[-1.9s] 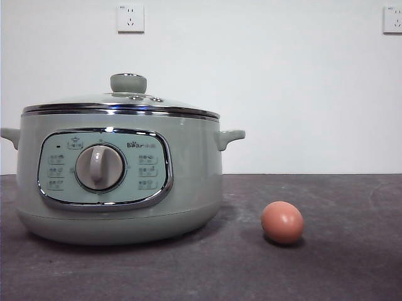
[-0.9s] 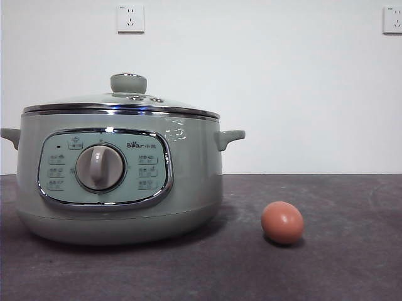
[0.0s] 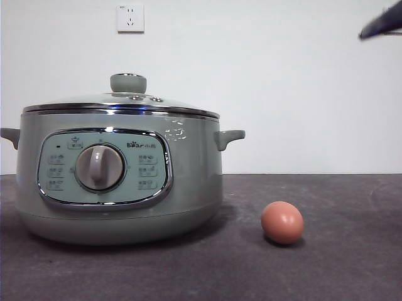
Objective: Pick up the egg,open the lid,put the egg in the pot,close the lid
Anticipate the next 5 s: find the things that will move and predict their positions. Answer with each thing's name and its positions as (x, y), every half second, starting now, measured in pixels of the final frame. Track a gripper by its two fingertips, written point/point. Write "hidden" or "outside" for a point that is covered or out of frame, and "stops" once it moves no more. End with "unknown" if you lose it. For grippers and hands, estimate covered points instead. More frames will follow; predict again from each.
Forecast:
brown egg: (282, 223) (282, 223) (283, 220) (303, 154) (368, 87) (367, 88) (271, 59) (212, 42) hidden hidden hidden
left gripper: outside outside outside outside (106, 74)/(142, 60) (114, 91)/(147, 90) outside outside outside outside outside
right gripper: (359, 36)/(362, 40) (267, 120)/(330, 136) (251, 230)/(304, 233) (278, 163)/(318, 167) (339, 99)/(383, 106) (338, 100)/(382, 107) (246, 64)/(282, 79) (170, 77)/(198, 91) (132, 146)/(157, 149) (121, 171)/(148, 174) (110, 167)/(154, 171)

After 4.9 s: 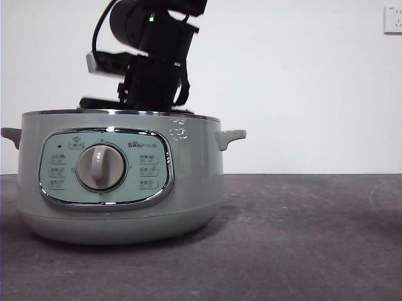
glass pot lid with knob: hidden (60, 7) (97, 56) (121, 91) (123, 99) stops
left gripper: outside outside outside (114, 77)/(149, 76) (115, 90)/(149, 89) (114, 88)/(150, 85) (111, 72)/(151, 64) (95, 32)/(135, 17) outside (24, 18)/(28, 13) outside
right gripper: (110, 167)/(154, 171) outside outside outside outside outside outside outside outside (369, 36)/(375, 43) (370, 38)/(375, 44)

